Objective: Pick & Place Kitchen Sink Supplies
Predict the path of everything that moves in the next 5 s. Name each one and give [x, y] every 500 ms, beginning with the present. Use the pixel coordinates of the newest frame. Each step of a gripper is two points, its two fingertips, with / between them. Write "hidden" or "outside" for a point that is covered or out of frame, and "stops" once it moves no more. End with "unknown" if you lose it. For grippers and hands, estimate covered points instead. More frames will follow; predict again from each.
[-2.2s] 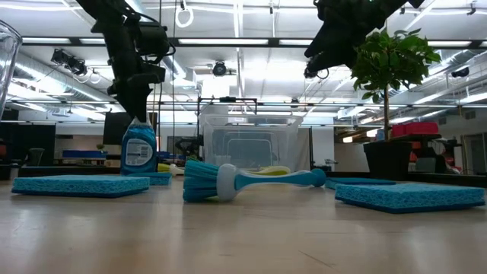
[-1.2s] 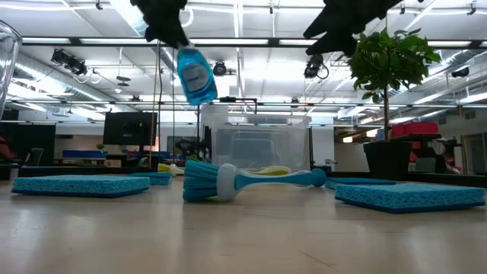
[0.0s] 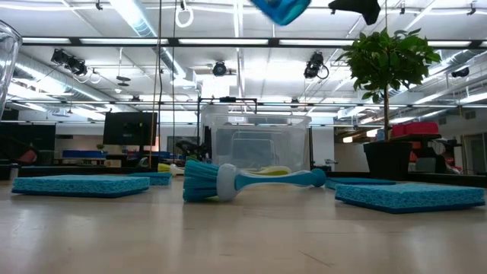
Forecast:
blue dish soap bottle: [278, 2] hidden hidden hidden hidden [458, 0] hidden hidden hidden hidden hidden
robot's right gripper: outside/[329, 6] outside/[335, 15] outside/[341, 9] [353, 7]/[359, 12] [355, 9]/[359, 18] outside/[375, 13] [383, 8]/[380, 13] [385, 12]/[383, 18] [386, 13]/[383, 18] [385, 13]/[383, 18] [382, 18]/[380, 23]

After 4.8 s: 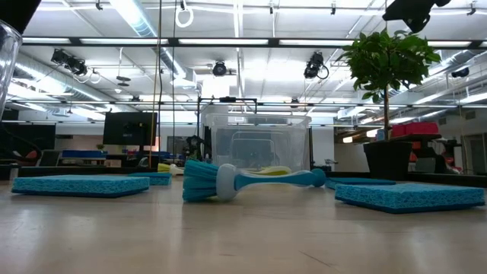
blue dish soap bottle: hidden hidden hidden [365, 25] [319, 56] [303, 72] [313, 88] [340, 74] [349, 63] [357, 53] [367, 45]
robot's left gripper: outside outside outside outside [305, 25]/[312, 13] [291, 42]/[297, 33] [310, 51]/[318, 40] [325, 38]/[335, 27] [337, 25]/[346, 11] [340, 20]/[350, 6] [346, 10]/outside
robot's right gripper: [385, 14]/[382, 19] [382, 19]/[381, 23] [383, 18]/[381, 23] outside [365, 15]/[356, 34] [357, 31]/[347, 47] [360, 28]/[349, 45] [365, 23]/[353, 42] [355, 23]/[345, 40] [363, 23]/[351, 42] [352, 17]/[343, 36]

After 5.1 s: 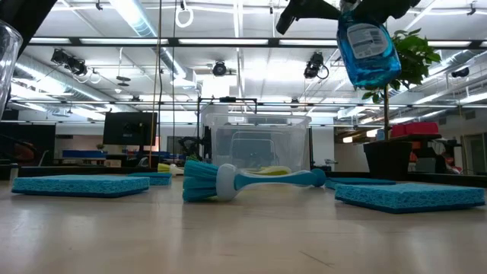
blue dish soap bottle: [368, 46] [377, 42] [450, 6] hidden hidden hidden hidden hidden hidden hidden hidden
robot's left gripper: [346, 11]/outside outside outside stops
robot's right gripper: [353, 19]/[344, 36] [362, 13]/[351, 31] outside outside outside outside outside outside outside outside outside

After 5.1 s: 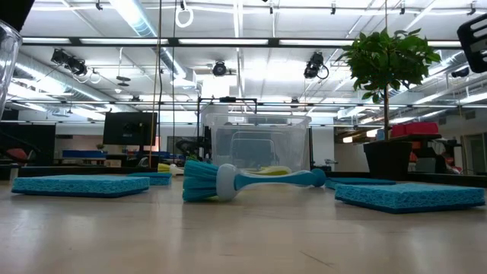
robot's left gripper: outside outside outside outside outside outside outside [288, 14]/[288, 14] [274, 24]/[274, 24] [220, 25]/[220, 25] [180, 31]/[180, 30]
robot's right gripper: outside outside outside outside outside outside/[365, 16] [347, 25]/[340, 37] [335, 42]/[334, 44] [332, 50]/[332, 50] [328, 58]/[328, 58] [327, 54]/[327, 55]

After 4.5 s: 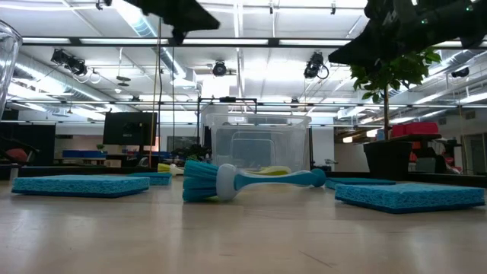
robot's left gripper: [220, 25]/[220, 25] [180, 31]/[180, 30] [161, 45]/[161, 45] [164, 53]/[164, 53] [171, 89]/[172, 83] [169, 126]/[171, 120] [156, 163]/[157, 160] [151, 176]/[152, 175] [150, 176]/[151, 175] [157, 166]/[157, 166] [170, 133]/[170, 132]

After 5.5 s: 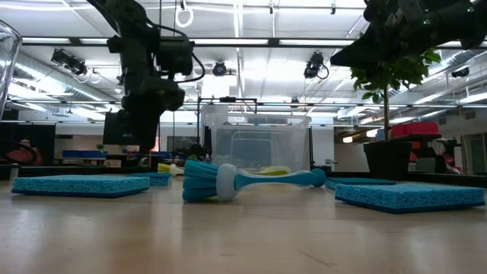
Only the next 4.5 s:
blue sponge with dark scouring top: [148, 179] [148, 179] [148, 179] [148, 179] [151, 179] [157, 179] stops
robot's left gripper: [147, 150]/[151, 148] [137, 160]/[150, 154] [136, 170]/[148, 166] [136, 170]/[148, 165] [127, 179]/[140, 174] [145, 177]/[157, 171] [148, 177]/[159, 172] [148, 177]/[159, 172] [147, 178]/[157, 173] [150, 177]/[155, 175]

